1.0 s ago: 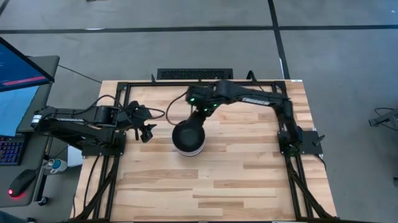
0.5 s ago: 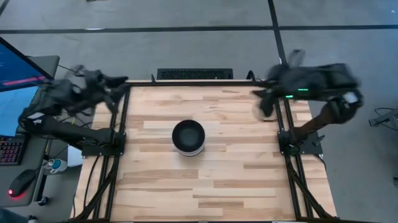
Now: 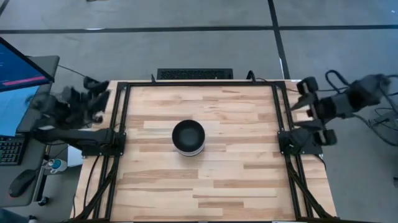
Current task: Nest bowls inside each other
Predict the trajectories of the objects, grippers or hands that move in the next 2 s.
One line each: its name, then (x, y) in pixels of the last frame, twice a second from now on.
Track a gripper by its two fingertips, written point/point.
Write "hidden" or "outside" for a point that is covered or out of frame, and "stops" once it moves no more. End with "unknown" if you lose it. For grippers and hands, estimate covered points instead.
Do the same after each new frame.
robot's left gripper: (110, 79)/(111, 88) (132, 94)/(134, 101) (134, 95)/(138, 98) (144, 104)/(149, 109) (144, 104)/(149, 110)
robot's right gripper: (285, 123)/(281, 111) (277, 130)/(274, 121) (268, 131)/(267, 123) (252, 142)/(252, 134) (252, 142)/(251, 135)

